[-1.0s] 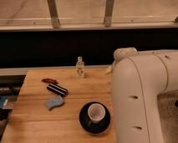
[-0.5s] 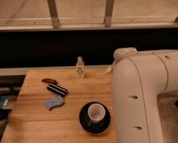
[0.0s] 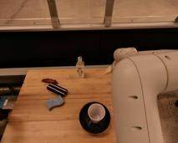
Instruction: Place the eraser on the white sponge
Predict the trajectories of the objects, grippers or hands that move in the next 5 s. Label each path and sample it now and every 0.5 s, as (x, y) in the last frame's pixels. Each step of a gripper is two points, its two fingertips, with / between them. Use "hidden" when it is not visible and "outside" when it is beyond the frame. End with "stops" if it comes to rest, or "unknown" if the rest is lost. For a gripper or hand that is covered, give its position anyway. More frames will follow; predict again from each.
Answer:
robot's right gripper: (106, 75)/(121, 77) (106, 75)/(121, 77) (106, 75)/(121, 77) (105, 75)/(120, 77) (89, 80)/(104, 79) (71, 87)/(86, 81) (64, 91)/(77, 82) (64, 89)/(76, 81) (58, 89)/(69, 80) (53, 93)/(64, 82) (50, 94)/(60, 83)

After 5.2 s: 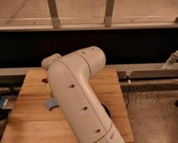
black eraser with white stripes: hidden hidden (61, 91) (65, 91) (63, 94) (60, 96) (58, 99) (56, 101) stops
robot's right gripper: (50, 94)/(60, 84) (55, 93)/(58, 89) (61, 89)/(62, 89) (66, 89)/(67, 89) (63, 93)/(64, 92) (58, 97)/(59, 96) (54, 101)/(57, 98) (53, 103)/(58, 98) (53, 103)/(58, 98) (54, 101)/(56, 99) (52, 104)/(59, 97)

